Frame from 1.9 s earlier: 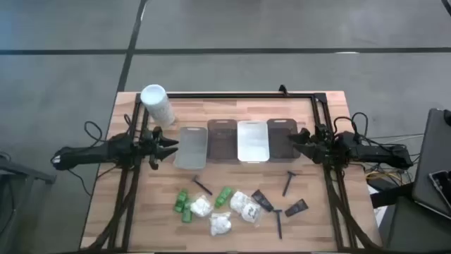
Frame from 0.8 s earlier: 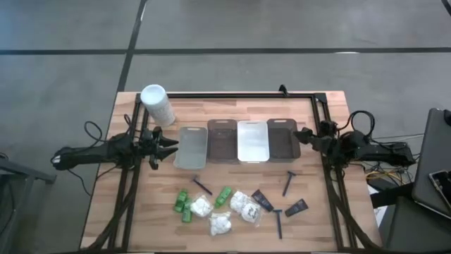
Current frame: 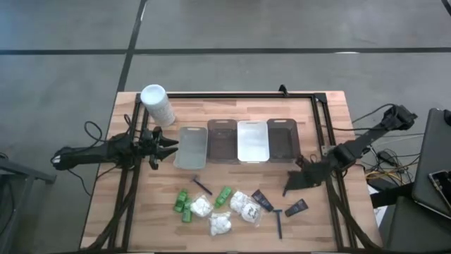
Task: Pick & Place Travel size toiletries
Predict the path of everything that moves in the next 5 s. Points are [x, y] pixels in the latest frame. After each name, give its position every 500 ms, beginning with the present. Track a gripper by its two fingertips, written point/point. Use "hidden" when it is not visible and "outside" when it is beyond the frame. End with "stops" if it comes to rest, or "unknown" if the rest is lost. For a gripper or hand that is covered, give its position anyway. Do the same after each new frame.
dark blue razor: [288, 183] hidden hidden hidden hidden hidden [288, 183] [287, 182] [286, 175] [289, 159] hidden
robot's right gripper: [286, 190]/[296, 189] [284, 190]/[299, 189] [282, 187]/[298, 187] [282, 183]/[295, 184] [286, 184]/[292, 184] [290, 186]/[291, 186] [289, 189]/[291, 189] [283, 193]/[284, 193] [280, 185]/[281, 185] [292, 160]/[293, 160] [285, 143]/[285, 143]

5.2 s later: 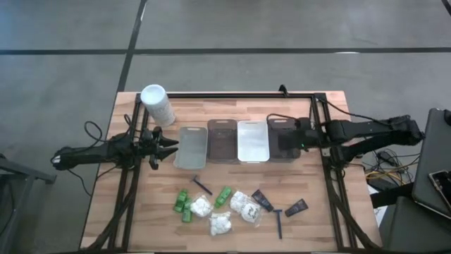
robot's right gripper: [285, 141]/[286, 141] [281, 140]/[282, 140] [283, 145]/[285, 145] [279, 143]/[285, 143] [279, 147]/[288, 145] [283, 185]/[294, 185] [280, 209]/[290, 207] [273, 218]/[285, 217] [274, 220]/[283, 219] [275, 221]/[283, 220] [279, 220]/[279, 220]

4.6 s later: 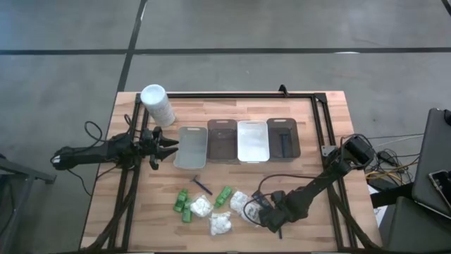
dark blue razor: [279, 223] [277, 222] [277, 195] [277, 160] [277, 140] stops
robot's right gripper: [276, 221]/[283, 220] [277, 220]/[278, 220] [276, 193]/[277, 193] [288, 145]/[289, 145] [281, 136]/[282, 136] [277, 138]/[278, 138] [276, 138]/[278, 138] [272, 138]/[279, 138] [273, 160]/[281, 154] [279, 181]/[284, 176] [282, 196]/[282, 188]

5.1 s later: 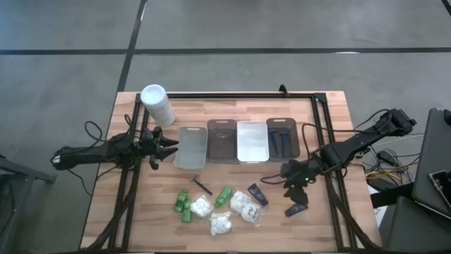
robot's left gripper: [179, 144]/[179, 150] [179, 143]/[178, 149] [178, 139]/[177, 140] [177, 134]/[176, 135] [178, 137]/[177, 137] [181, 145]/[181, 144] [183, 147]/[182, 147] [190, 151]/[190, 155] [192, 157]/[193, 160] stops
robot's right gripper: [285, 197]/[285, 189] [284, 198]/[283, 191] [270, 186]/[274, 180] [269, 185]/[274, 182] [270, 188]/[274, 185] [282, 208]/[282, 200] [280, 207]/[283, 202] [291, 221]/[291, 214] [291, 215]/[289, 206] [294, 224]/[288, 209] [295, 219]/[289, 204]

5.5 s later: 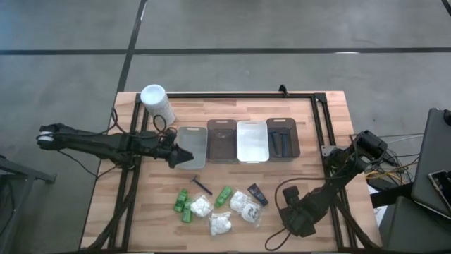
dark toiletry tube: hidden hidden [283, 177] [277, 171] [269, 164] [262, 159] [260, 148] [259, 147] stops
robot's right gripper: [293, 218]/[289, 208] [291, 214]/[291, 210] [277, 188]/[279, 185] [274, 161]/[276, 160] [265, 161]/[267, 160] [258, 156]/[260, 155] [255, 142]/[258, 141] [255, 142]/[258, 142] [256, 140]/[258, 140] [257, 143]/[260, 143] [253, 141]/[256, 141]

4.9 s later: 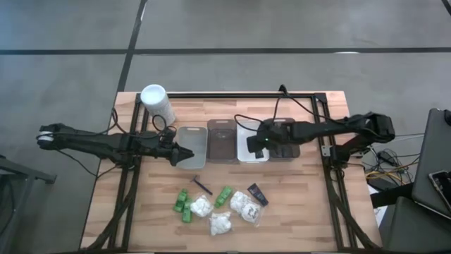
dark toiletry tube: [257, 147] [248, 141] stops
dark toiletry tube: [258, 195] [258, 195] [258, 195] [258, 195] [258, 195] [258, 194] [258, 194] [259, 193] [258, 189] [256, 173] [253, 159]
robot's right gripper: [254, 143]/[256, 143] [247, 138]/[254, 138] [254, 152]/[263, 149] [265, 189]/[273, 183] [262, 207]/[271, 197] [260, 206]/[268, 197] [259, 203]/[268, 194] [262, 197]/[267, 191] [261, 196]/[263, 194] [254, 178]/[257, 177] [250, 148]/[253, 148]

